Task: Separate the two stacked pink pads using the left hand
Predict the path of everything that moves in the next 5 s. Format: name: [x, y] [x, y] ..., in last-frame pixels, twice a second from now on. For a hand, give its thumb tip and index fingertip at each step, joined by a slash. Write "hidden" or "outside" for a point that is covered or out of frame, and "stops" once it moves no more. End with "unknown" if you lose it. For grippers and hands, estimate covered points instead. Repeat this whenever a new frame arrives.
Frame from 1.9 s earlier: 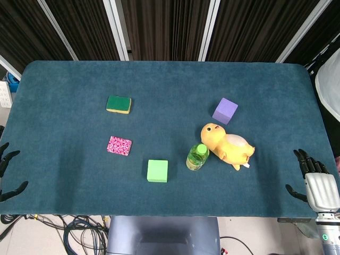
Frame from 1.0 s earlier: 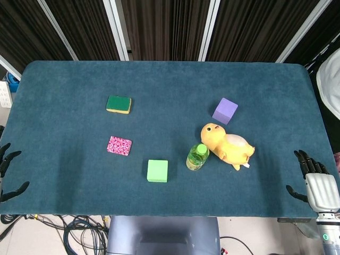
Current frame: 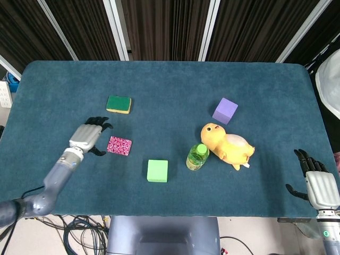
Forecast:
pink patterned pad: [119, 146] [119, 146] [119, 146] [119, 146] [119, 146] [119, 146] [120, 145] [120, 145] [129, 133] [144, 125] [147, 130]
left robot hand: [105, 153]/[113, 128] [111, 155]/[119, 132] [114, 157]/[123, 136] [115, 157]/[122, 139] [115, 157]/[122, 140] [115, 156]/[122, 139] [115, 155]/[122, 138] [114, 155]/[121, 138] [125, 143]/[131, 126] [141, 135]/[146, 118] [144, 139]/[149, 123]

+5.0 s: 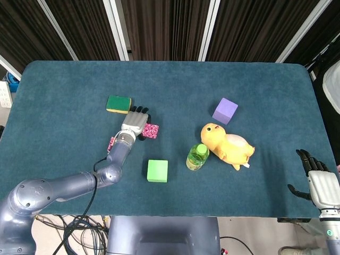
left robot hand: [144, 139]/[149, 123] [142, 141]/[148, 125] [141, 141]/[149, 120] [134, 142]/[142, 120] [116, 152]/[126, 130] [114, 157]/[123, 135] [116, 156]/[124, 138] stops

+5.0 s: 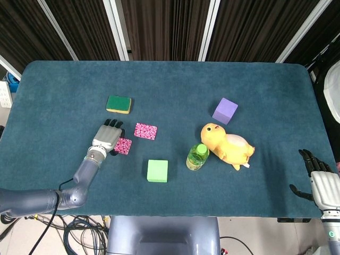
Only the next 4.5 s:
pink patterned pad: [120, 145] [120, 144] [120, 146] [117, 156] [113, 164] [118, 167] [123, 166] stops
left robot hand: [116, 154]/[123, 138] [115, 154]/[123, 137] [116, 156]/[123, 139] [112, 166]/[120, 149] [108, 176]/[115, 157] [113, 179]/[121, 160] [119, 177]/[127, 158] [120, 178]/[130, 157] [117, 169]/[127, 144] [96, 157]/[106, 123]
right robot hand: [291, 185]/[299, 150] [291, 185]/[300, 150] [291, 185]/[299, 150] [290, 185]/[300, 150] [292, 185]/[302, 150] stops

